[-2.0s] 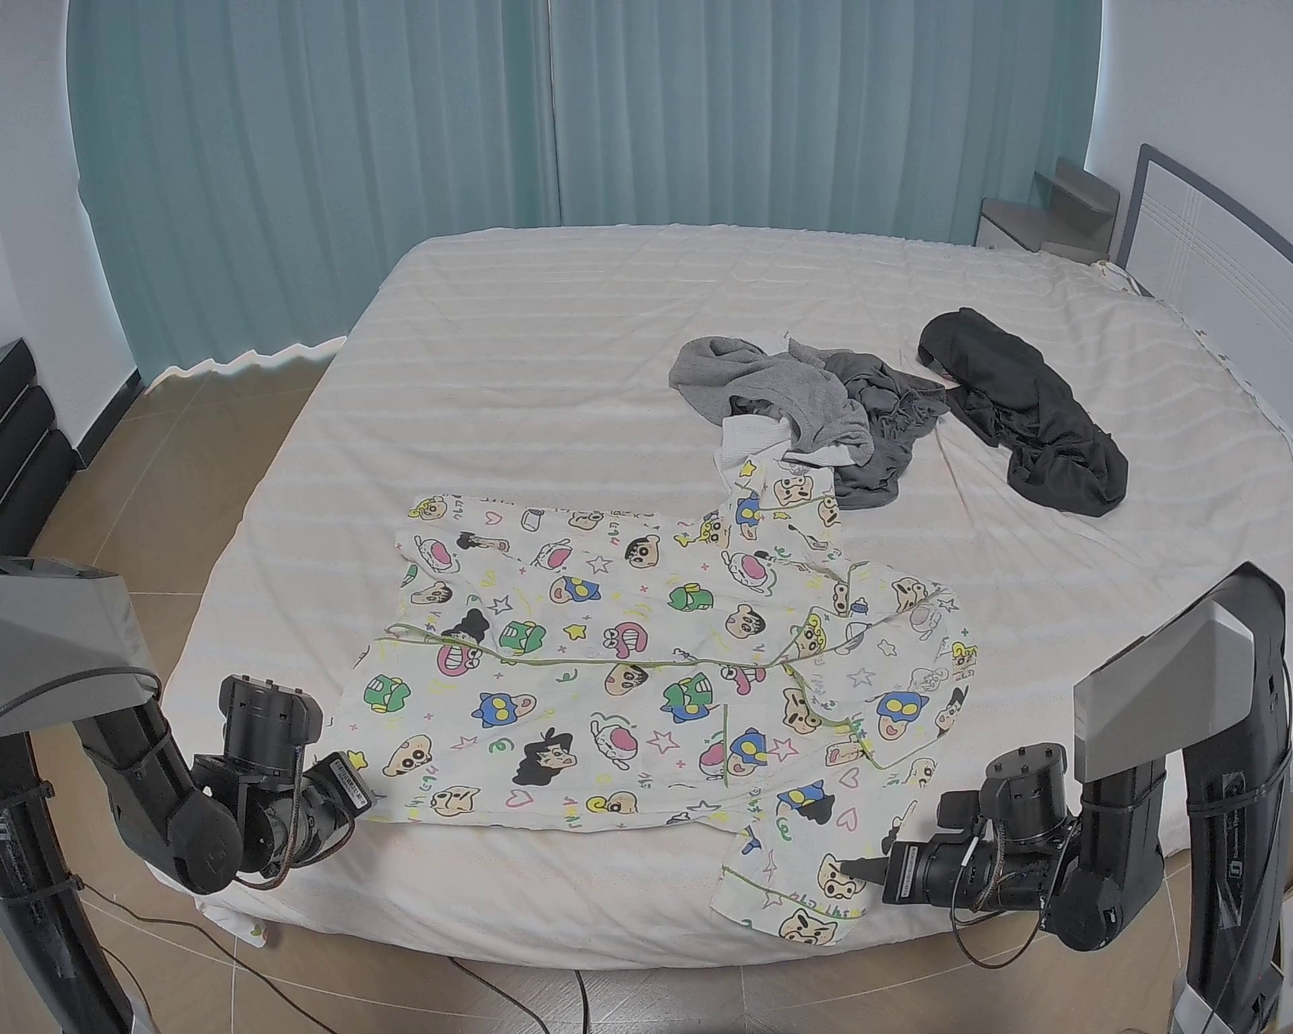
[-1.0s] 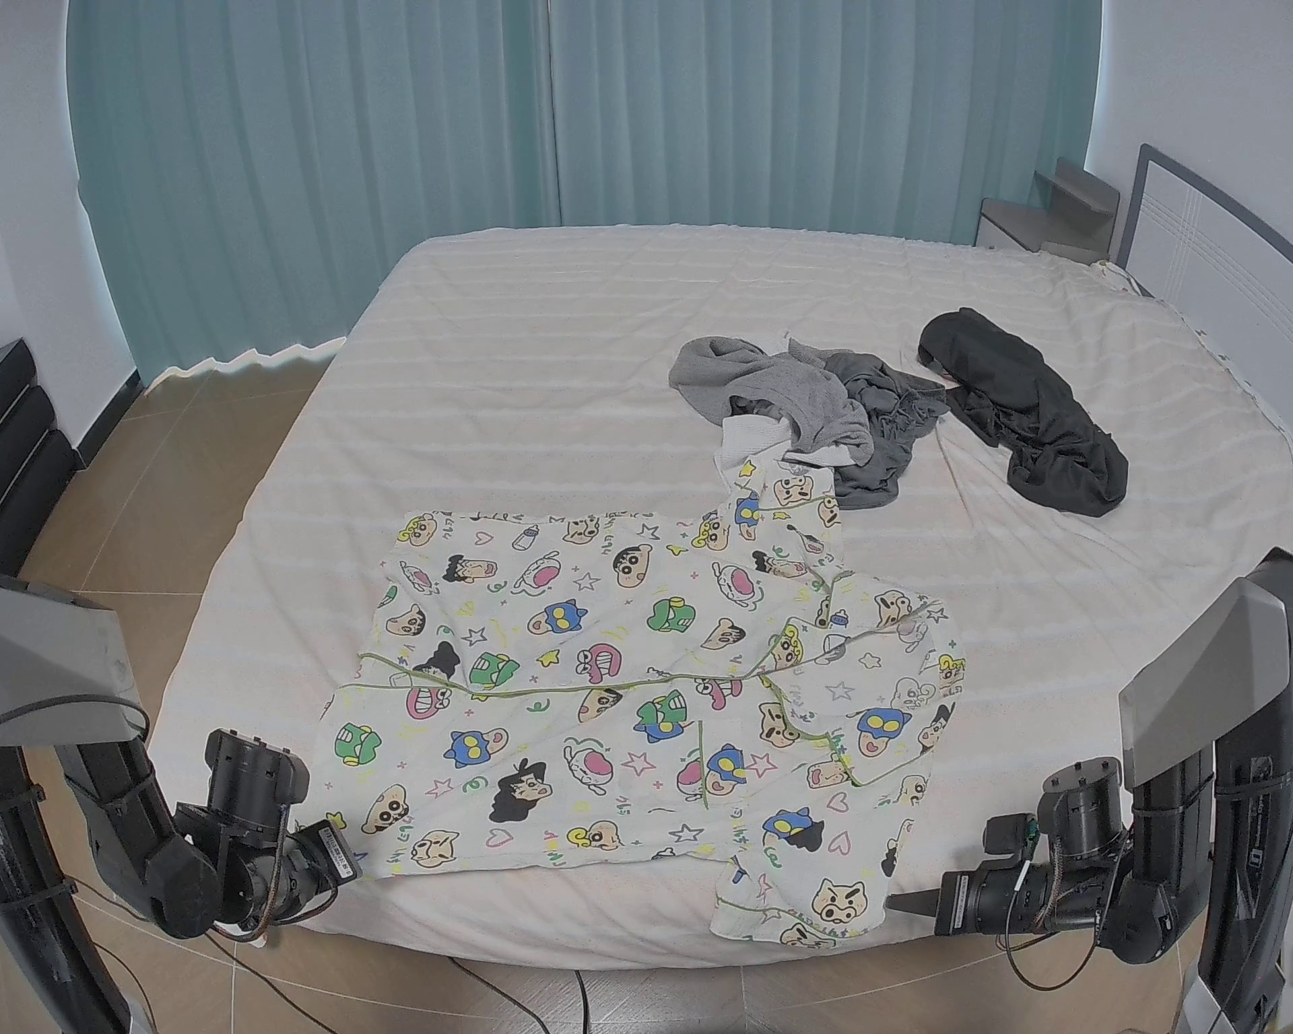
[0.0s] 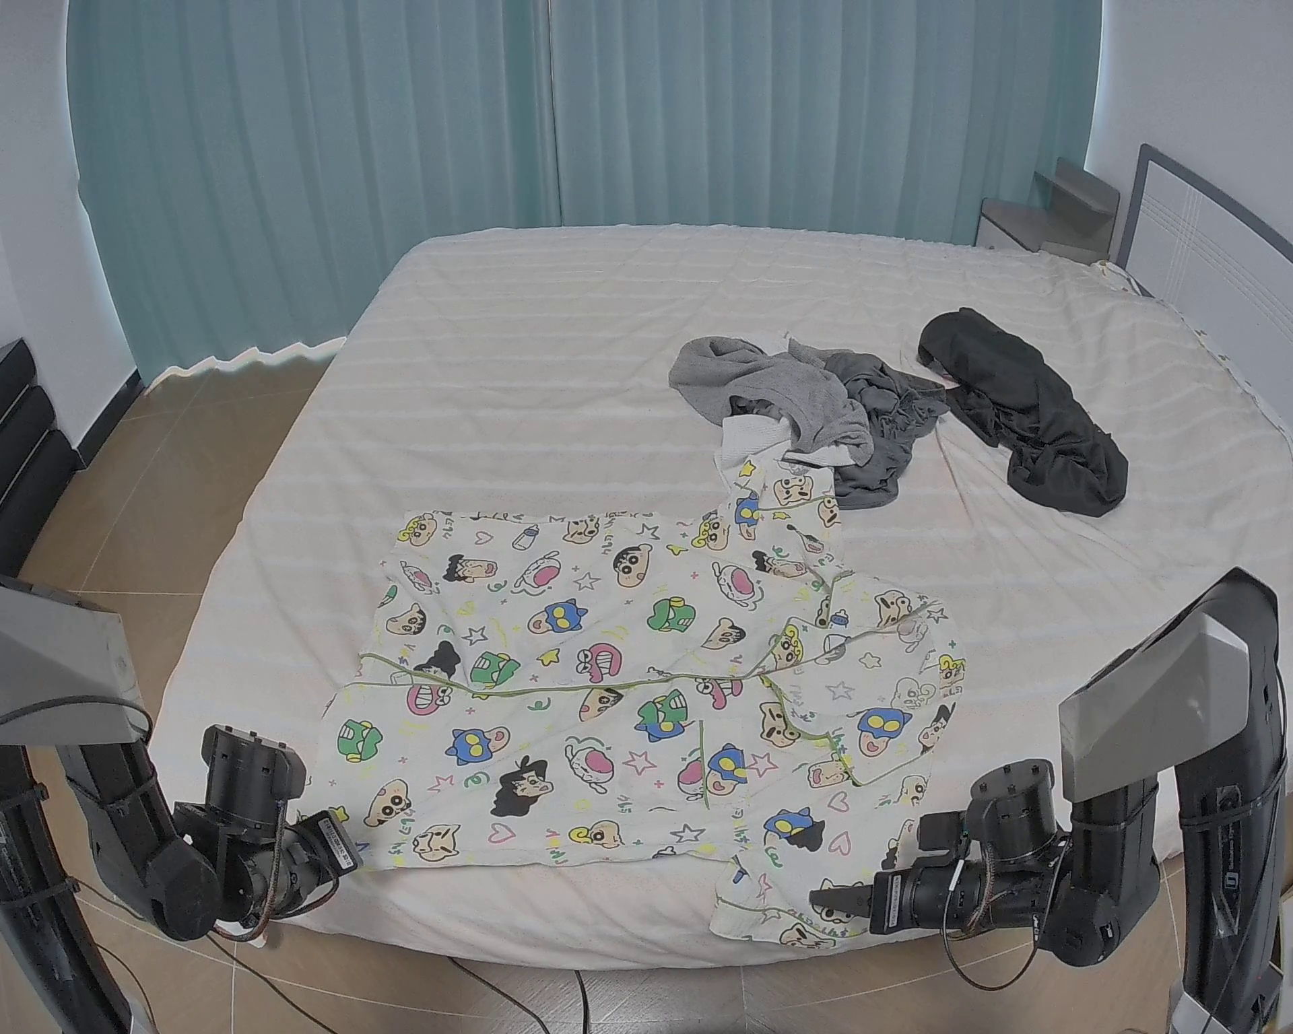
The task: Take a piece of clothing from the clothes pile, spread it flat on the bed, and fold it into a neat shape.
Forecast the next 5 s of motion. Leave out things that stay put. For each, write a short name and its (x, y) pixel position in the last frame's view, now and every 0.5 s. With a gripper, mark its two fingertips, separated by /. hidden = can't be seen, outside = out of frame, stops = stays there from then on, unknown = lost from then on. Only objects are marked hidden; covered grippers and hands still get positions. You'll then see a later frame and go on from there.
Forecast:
white cartoon-print pajama shirt: (651, 699) (646, 706) (642, 713) (638, 717) (638, 717) (638, 717) (638, 749) (640, 794) (640, 816) stops
robot's left gripper: (329, 851)/(333, 849) (325, 873)/(329, 871) (323, 890)/(326, 888) (326, 901)/(335, 897) (285, 897)/(358, 861) (276, 838)/(345, 795) (266, 791)/(330, 741) (265, 773)/(328, 721) (267, 754)/(328, 701) (295, 741)/(349, 679) (300, 745)/(353, 682)
robot's right gripper: (813, 894)/(852, 888) (853, 910)/(856, 909) (868, 935)/(871, 934) (868, 932)/(872, 931) (874, 921)/(904, 916) (861, 863)/(927, 852) (882, 793)/(940, 800) (883, 709)/(938, 723) (838, 576)/(902, 609) (825, 549)/(891, 585) (828, 575)/(892, 610)

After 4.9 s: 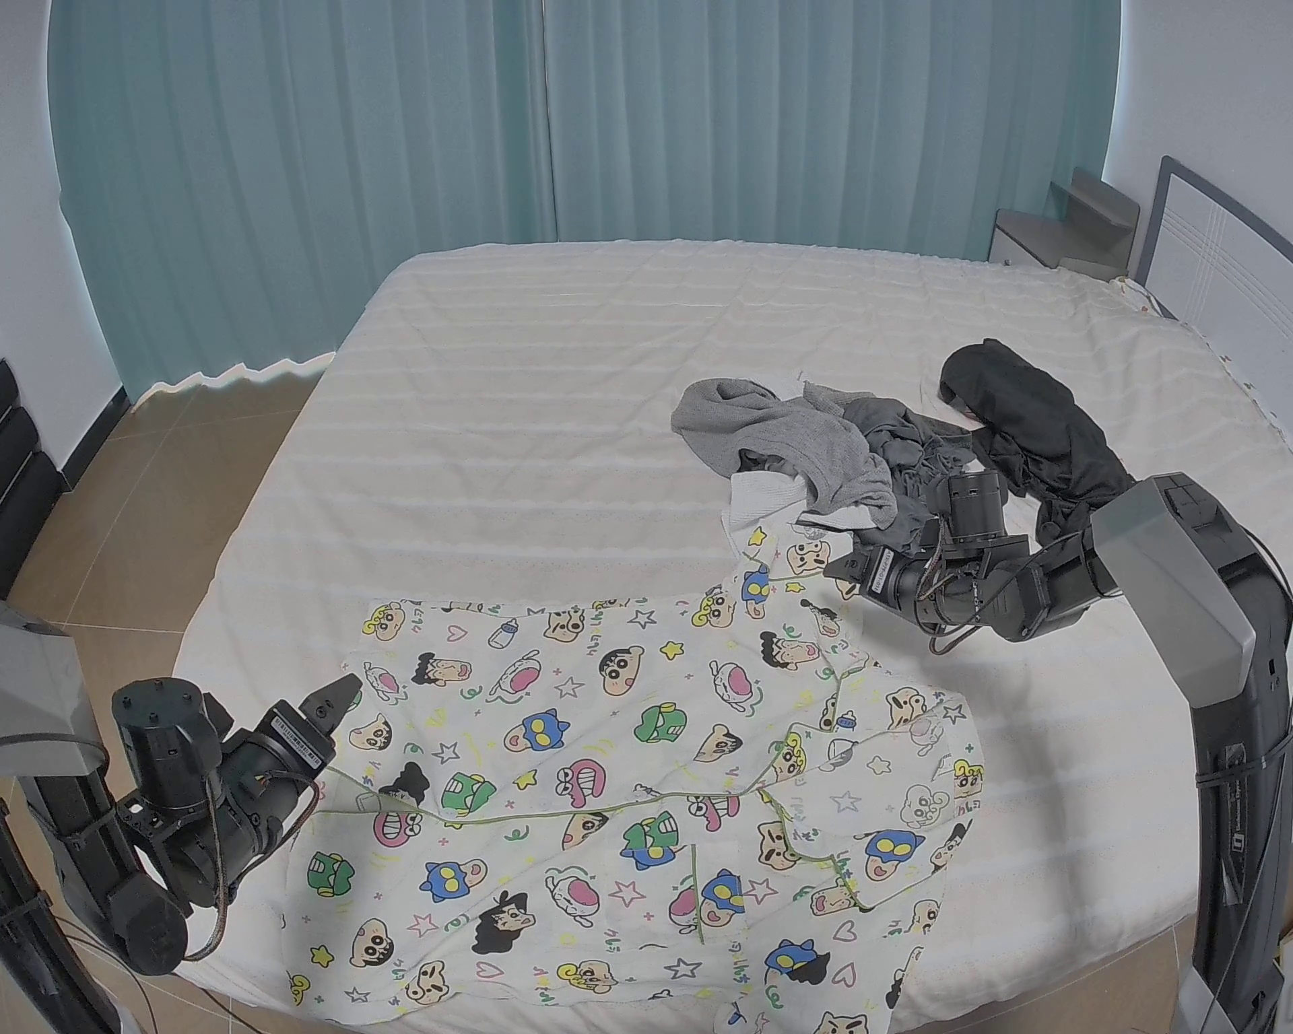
white cartoon-print pajama shirt: (640, 816) (640, 829) (640, 843) (640, 856) (640, 854) (640, 848) (640, 848) (639, 798) (638, 749) (636, 699) (636, 687)
robot's left gripper: (300, 745)/(354, 683) (301, 747)/(354, 684) (302, 751)/(356, 690) (302, 750)/(356, 688) (302, 750)/(355, 688) (301, 750)/(355, 688) (300, 749)/(353, 687) (301, 755)/(355, 693) (309, 765)/(364, 704) (318, 786)/(372, 724) (306, 908)/(389, 884)
robot's right gripper: (829, 573)/(893, 608) (823, 582)/(888, 616) (820, 589)/(886, 623) (805, 604)/(865, 632) (837, 579)/(840, 581) (846, 540)/(849, 542) (842, 539)/(867, 553) (863, 588)/(925, 623) (912, 704)/(977, 735) (909, 759)/(970, 792) (905, 785)/(966, 820)

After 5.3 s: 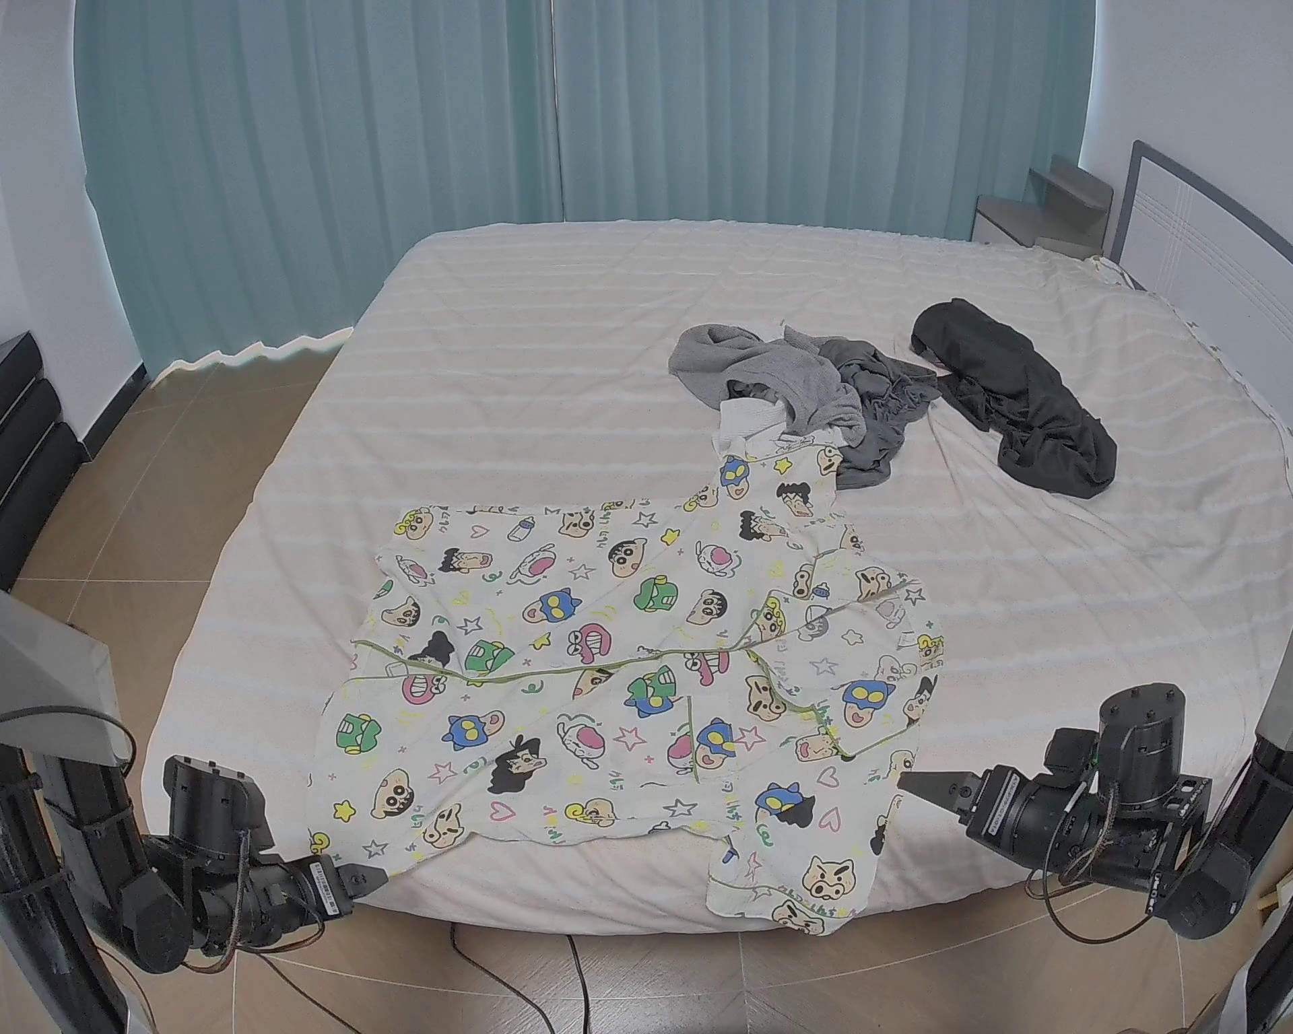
robot's left gripper: (299, 897)/(379, 877) (304, 867)/(380, 852) (324, 884)/(395, 864) (349, 861)/(352, 860) (326, 823)/(329, 822) (316, 797)/(319, 796) (315, 796)/(318, 794) (315, 795)/(318, 793) (310, 799)/(313, 797) (313, 838)/(317, 836) (313, 845)/(316, 844)
robot's right gripper: (904, 780)/(963, 817) (901, 787)/(960, 822) (885, 789)/(947, 823) (878, 812)/(941, 843) (861, 846)/(931, 861) (815, 885)/(888, 891) (793, 882)/(869, 886) (802, 867)/(844, 870) (840, 886)/(843, 886) (854, 908)/(857, 908) (858, 910)/(860, 910)

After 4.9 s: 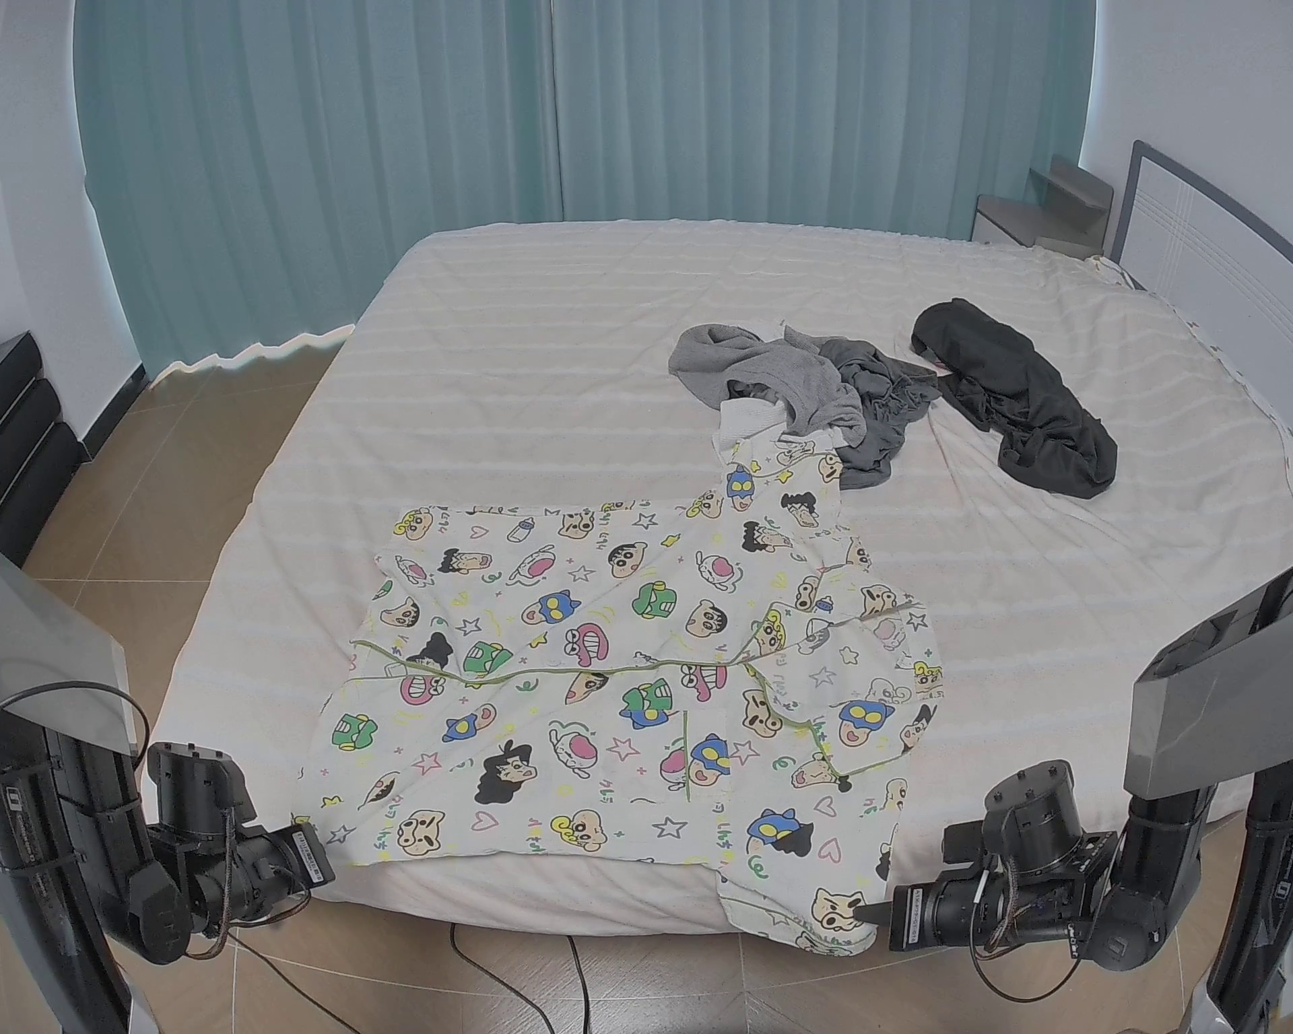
white cartoon-print pajama shirt: (636, 687) (644, 674) (649, 643) (648, 630) stops
robot's left gripper: (314, 852)/(317, 851) (307, 794)/(311, 793) (322, 703)/(325, 701) (350, 659)/(353, 658) (372, 615)/(375, 613) (360, 624)/(415, 591) (314, 619)/(381, 573) (298, 715)/(341, 636) (304, 802)/(324, 709) stops
robot's right gripper: (859, 913)/(862, 913) (856, 858)/(859, 858) (884, 775)/(887, 776) (883, 681)/(885, 682) (883, 631)/(885, 632) (860, 605)/(905, 633) (893, 590)/(947, 634) (836, 647)/(888, 715) (785, 704)/(837, 774) (781, 684)/(829, 756) (807, 714)/(809, 717)

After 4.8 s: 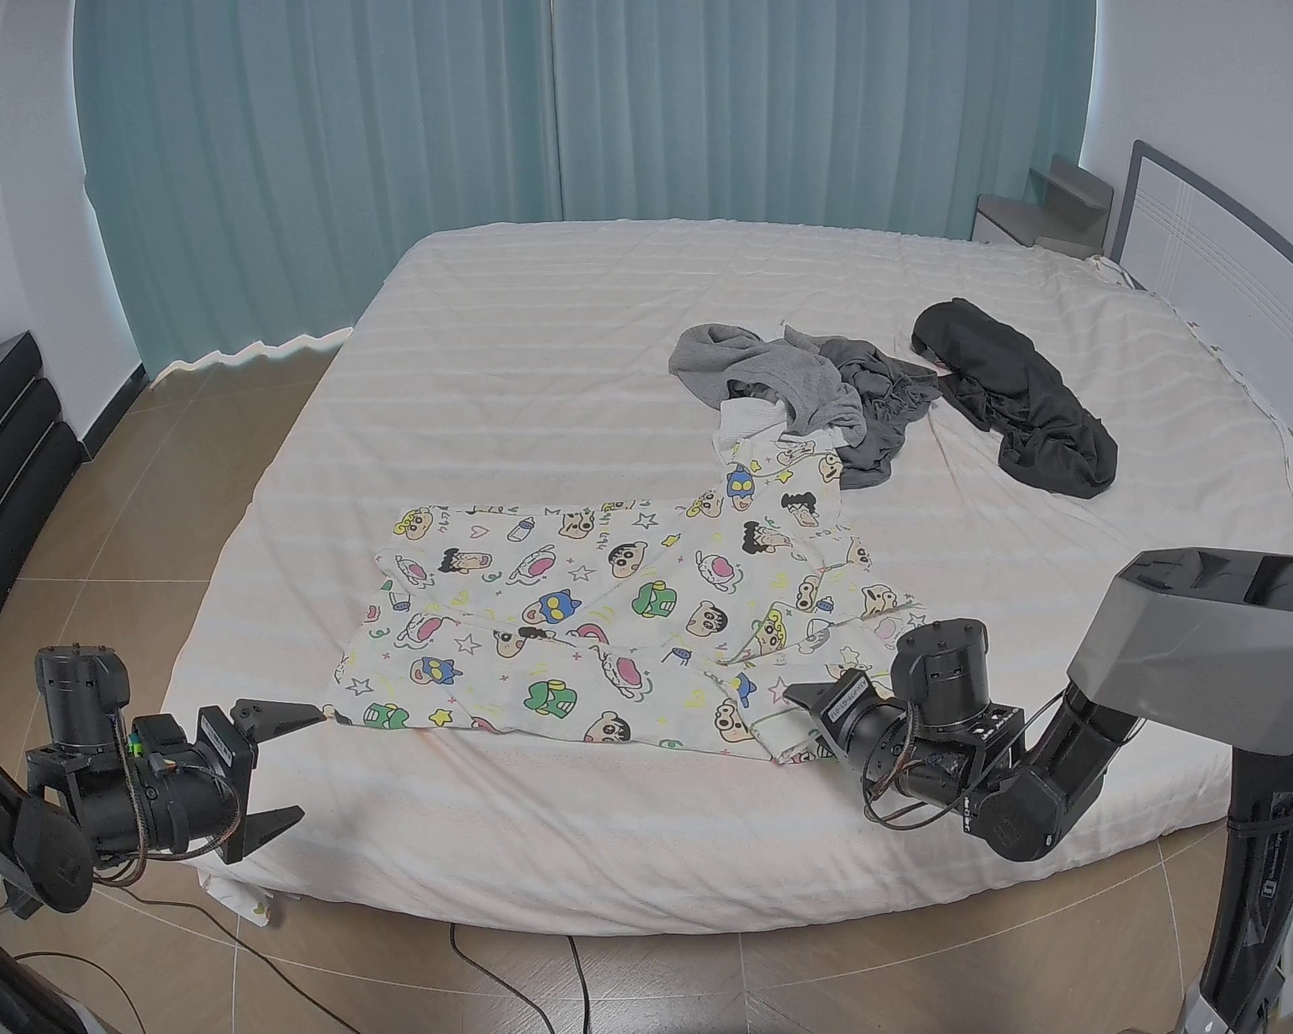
robot's right gripper: (791, 692)/(818, 734) (809, 706)/(811, 709) (807, 616)/(809, 619) (800, 564)/(803, 567) (797, 541)/(800, 544) (805, 514)/(807, 517) (800, 518)/(803, 521) (797, 530)/(799, 533) (807, 608)/(810, 610) (798, 669)/(801, 672) (777, 703)/(806, 725)

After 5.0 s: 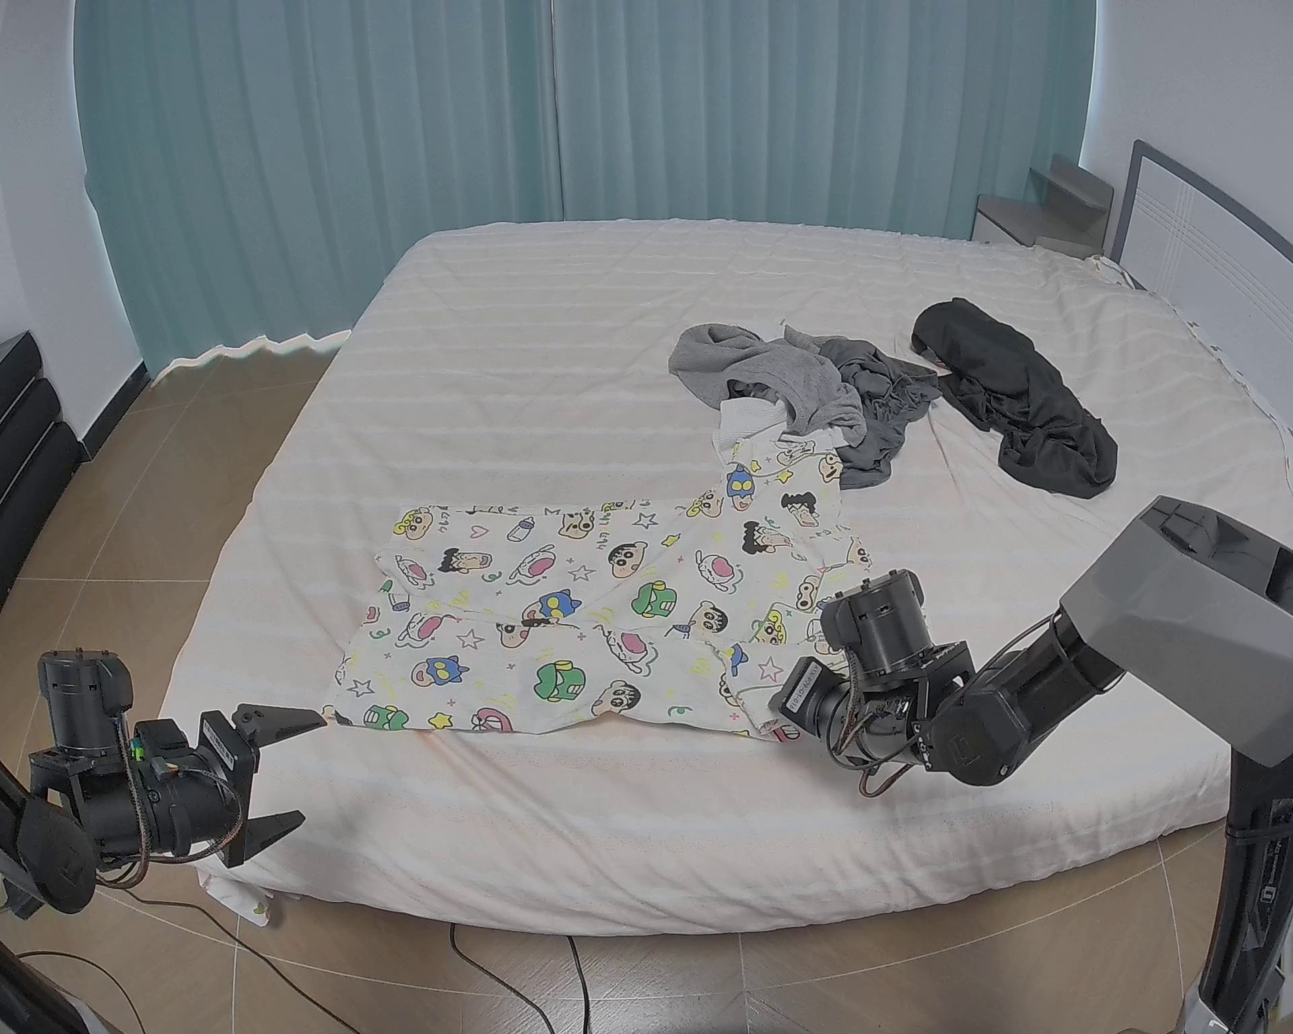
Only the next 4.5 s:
robot's right gripper: (777, 703)/(806, 725) (794, 652)/(862, 719) (854, 632)/(897, 713) (847, 629)/(888, 707) (876, 666)/(879, 671) (885, 681)/(888, 684) (867, 723)/(888, 750) (885, 658)/(938, 720) (859, 609)/(910, 658) (837, 649)/(885, 688)

